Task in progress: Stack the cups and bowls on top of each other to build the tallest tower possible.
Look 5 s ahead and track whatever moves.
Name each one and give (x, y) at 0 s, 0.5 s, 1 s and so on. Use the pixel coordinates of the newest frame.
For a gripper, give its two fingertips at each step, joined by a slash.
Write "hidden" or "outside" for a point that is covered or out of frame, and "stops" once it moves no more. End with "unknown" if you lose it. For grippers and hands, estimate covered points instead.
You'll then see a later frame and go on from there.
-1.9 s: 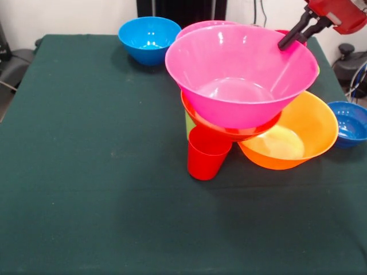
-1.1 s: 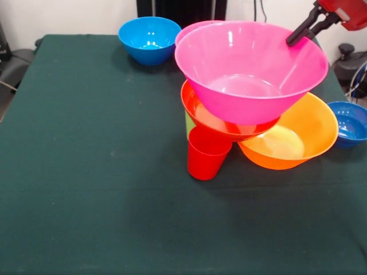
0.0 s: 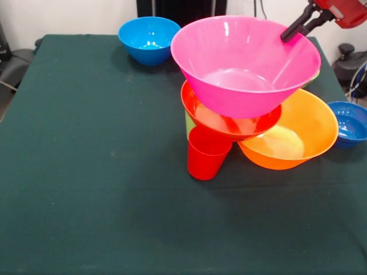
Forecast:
large pink bowl: (245, 67) (240, 63) (236, 62) (237, 62) (236, 61) (234, 61) (229, 64) (227, 67) (224, 66) (223, 68) (223, 75)
gripper: (290, 43)/(290, 43) (285, 40)/(285, 40) (281, 40)/(281, 40) (283, 41)/(283, 41) (283, 40)/(283, 40) (280, 40)/(280, 40) (274, 45)/(274, 45) (271, 48)/(271, 48) (269, 47)/(269, 47) (268, 48)/(268, 48) (267, 57)/(267, 57)

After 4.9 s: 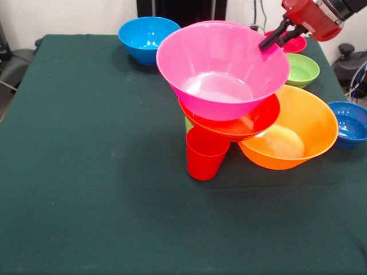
large pink bowl: (223, 72) (224, 80) (225, 82) (225, 82) (227, 88) (228, 91) (228, 91) (237, 92) (263, 97) (281, 107) (283, 108)
red-orange bowl: (229, 107) (228, 107) (228, 107) (228, 107) (226, 108) (225, 109) (225, 109) (233, 109) (256, 112) (275, 119) (276, 119)
gripper: (267, 54)/(267, 54) (269, 60)/(269, 60) (269, 61)/(269, 61) (269, 61)/(269, 61) (276, 66)/(261, 56) (276, 66)/(261, 56) (277, 65)/(263, 56) (286, 63)/(270, 53) (296, 61)/(277, 52) (301, 57)/(282, 47) (303, 49)/(282, 38)

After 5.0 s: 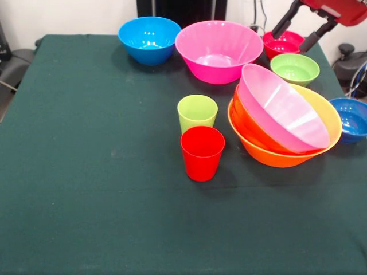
gripper: (303, 49)/(282, 38) (308, 41)/(287, 31) (309, 42)/(287, 31) (308, 43)/(287, 33) (307, 43)/(285, 33) (302, 54)/(280, 44) (286, 67)/(264, 57) (290, 72)/(267, 64) (286, 84)/(264, 76) (277, 86)/(256, 78) (278, 91)/(256, 84)

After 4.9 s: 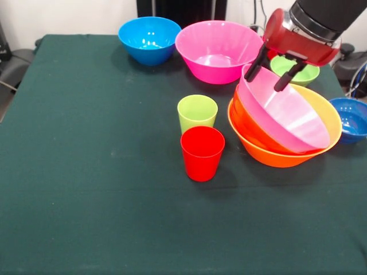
gripper: (277, 89)/(256, 82) (277, 94)/(255, 88) (267, 95)/(246, 88) (269, 97)/(249, 91) (266, 98)/(246, 92) (262, 99)/(242, 93) (253, 103)/(234, 98) (244, 110)/(226, 105) (241, 112)/(223, 107) (241, 108)/(222, 104) (246, 106)/(227, 102)

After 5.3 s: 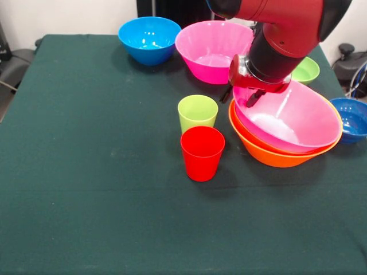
gripper: (248, 106)/(229, 102) (247, 106)/(228, 103) (247, 108)/(228, 105) (247, 108)/(228, 105) (254, 96)/(234, 93) (255, 89)/(235, 86) (251, 83)/(231, 80) (243, 80)/(222, 76) (232, 74)/(210, 70) (213, 80)/(192, 77) (198, 83)/(177, 80)

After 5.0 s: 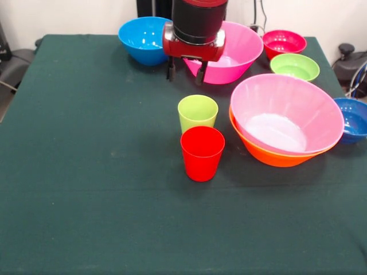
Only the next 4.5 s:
light green cup: (198, 121) (198, 121) (198, 121) (198, 121) (198, 121) (198, 121) (201, 121) (206, 121) (201, 123) (200, 123)
gripper: (198, 83)/(177, 81) (207, 88)/(186, 87) (204, 91)/(182, 90) (209, 91)/(188, 91) (208, 91)/(187, 90) (189, 91)/(168, 89) (186, 103)/(166, 103) (186, 115)/(166, 116) (180, 116)/(160, 117) (181, 114)/(161, 114)

